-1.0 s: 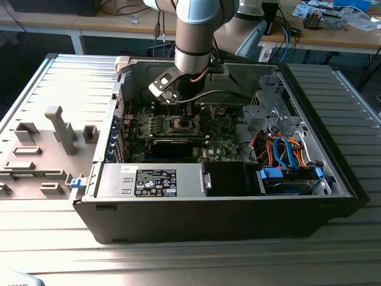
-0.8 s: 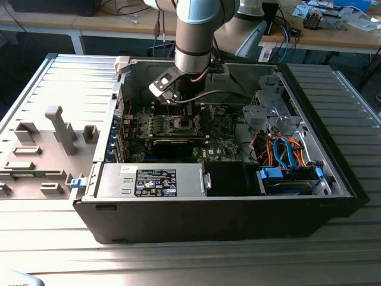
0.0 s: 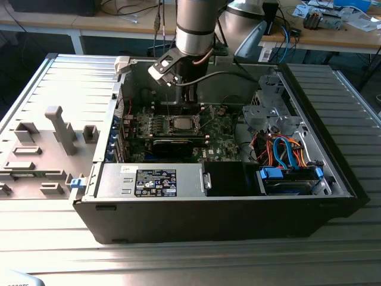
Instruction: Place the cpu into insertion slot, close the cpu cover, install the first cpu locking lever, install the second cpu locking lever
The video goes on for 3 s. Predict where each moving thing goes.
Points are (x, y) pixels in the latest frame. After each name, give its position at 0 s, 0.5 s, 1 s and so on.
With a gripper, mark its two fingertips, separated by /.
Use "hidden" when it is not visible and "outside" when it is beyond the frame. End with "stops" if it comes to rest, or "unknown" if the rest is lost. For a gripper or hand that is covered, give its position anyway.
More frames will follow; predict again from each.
gripper: (186, 116)/(186, 116) (186, 109)/(186, 108) (186, 109)/(186, 109) (186, 109)/(186, 109) (186, 109)/(186, 109) (187, 109)/(187, 109) (197, 109)/(197, 109)

